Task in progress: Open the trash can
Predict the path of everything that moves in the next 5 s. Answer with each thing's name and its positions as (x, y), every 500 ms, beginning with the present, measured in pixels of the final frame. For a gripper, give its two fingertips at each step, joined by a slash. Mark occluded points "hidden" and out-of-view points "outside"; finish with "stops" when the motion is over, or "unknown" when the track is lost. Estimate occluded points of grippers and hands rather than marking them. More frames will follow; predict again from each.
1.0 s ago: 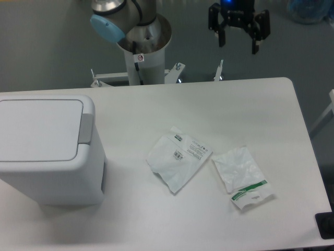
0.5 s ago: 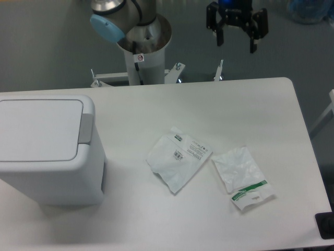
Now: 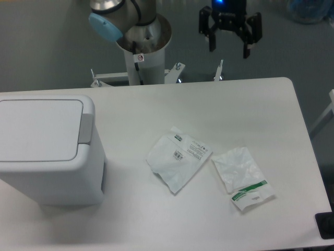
gripper: (245, 58)/(214, 51) (220, 69)/(185, 64) (185, 84)/(147, 78) (154, 110)/(113, 103) (129, 134)/(89, 124) (125, 138)/(86, 128) (126, 140)/(87, 130) stops

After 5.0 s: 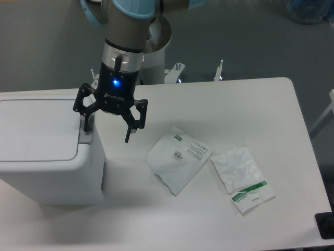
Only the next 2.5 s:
white trash can lid: (40, 130) (40, 130) (40, 130) (3, 120) stops
gripper: (126, 141)/(88, 131) (126, 141)/(88, 131) (126, 141)/(88, 131) (126, 141)/(88, 131) (125, 132)/(85, 122) (164, 122)/(123, 118)

